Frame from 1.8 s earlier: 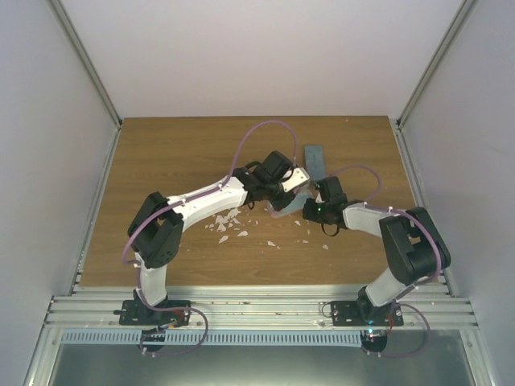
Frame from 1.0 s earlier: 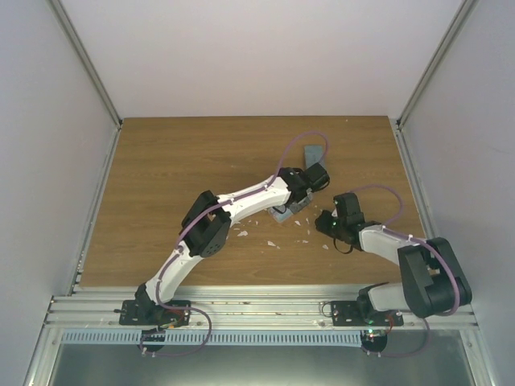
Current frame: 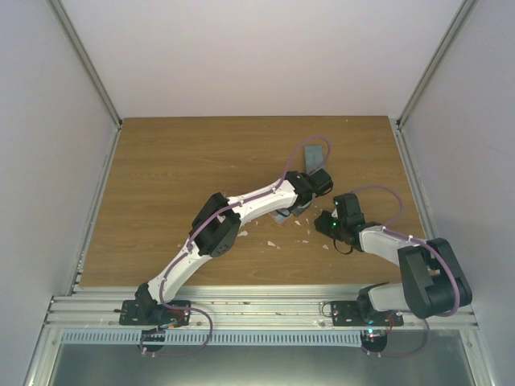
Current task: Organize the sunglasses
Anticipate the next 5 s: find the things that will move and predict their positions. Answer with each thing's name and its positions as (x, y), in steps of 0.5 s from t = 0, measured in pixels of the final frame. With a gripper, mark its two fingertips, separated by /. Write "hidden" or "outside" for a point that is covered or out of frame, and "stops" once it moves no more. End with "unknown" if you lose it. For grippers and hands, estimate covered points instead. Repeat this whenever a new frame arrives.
robot's left gripper: (287, 197)/(291, 202) (287, 198)/(296, 208) (279, 186)/(292, 193) (258, 187)/(272, 189) (264, 188)/(277, 189) (265, 188)/(277, 188) (266, 192)/(277, 193) (267, 193)/(278, 193) (270, 189)/(280, 190) (274, 187)/(280, 187) (281, 188)/(282, 188)
robot's right gripper: (316, 222)/(320, 224) (314, 220)/(319, 223) (299, 209)/(305, 211) (292, 209)/(294, 210) (291, 209)/(293, 210) (288, 207)/(292, 208) (289, 209)/(290, 209) (288, 206)/(293, 208) (301, 202)/(308, 205) (302, 214)/(305, 215) (298, 212)/(298, 212)

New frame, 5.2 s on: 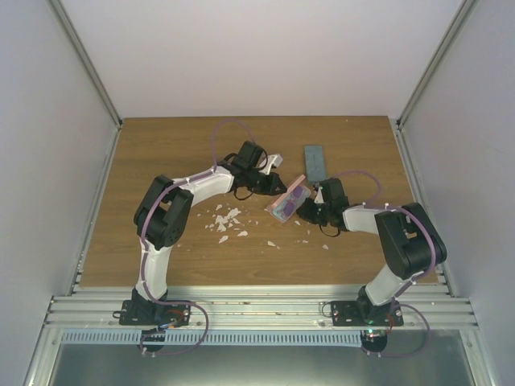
robot's left gripper: (284, 191)/(287, 191) (283, 189)/(286, 190) (283, 189)/(286, 190) (283, 190)/(286, 190) (287, 193)/(289, 194) (283, 200)/(287, 200) (256, 183)/(266, 183) (231, 191)/(241, 190) (232, 191)/(242, 189) (235, 193)/(244, 191) (237, 194)/(246, 193)
robot's right gripper: (298, 211)/(298, 212) (293, 214)/(296, 215) (287, 211)/(294, 213) (296, 210)/(300, 211) (296, 212)/(298, 212) (306, 207)/(311, 209) (286, 195)/(312, 200) (280, 197)/(307, 199) (281, 208)/(309, 208) (285, 218)/(304, 219) (281, 201)/(300, 201)

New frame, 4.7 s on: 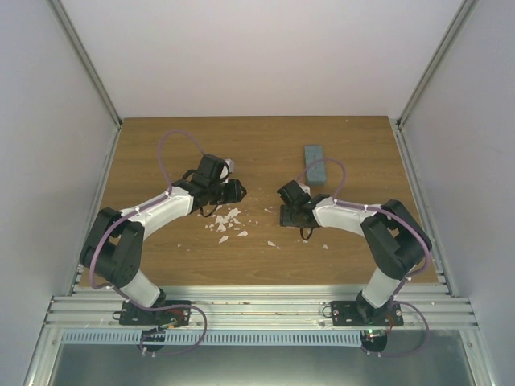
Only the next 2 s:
pink glasses case: (296, 206) (289, 184) (284, 170) stops
robot's left gripper: (236, 194)/(245, 192) (236, 195)/(247, 193) (233, 193)/(248, 190) (216, 175)/(241, 174) (173, 169)/(203, 171)
robot's right gripper: (285, 217)/(305, 218) (282, 189)/(301, 189) (274, 181)/(297, 180) (294, 166)/(323, 167) (364, 173)/(398, 185)

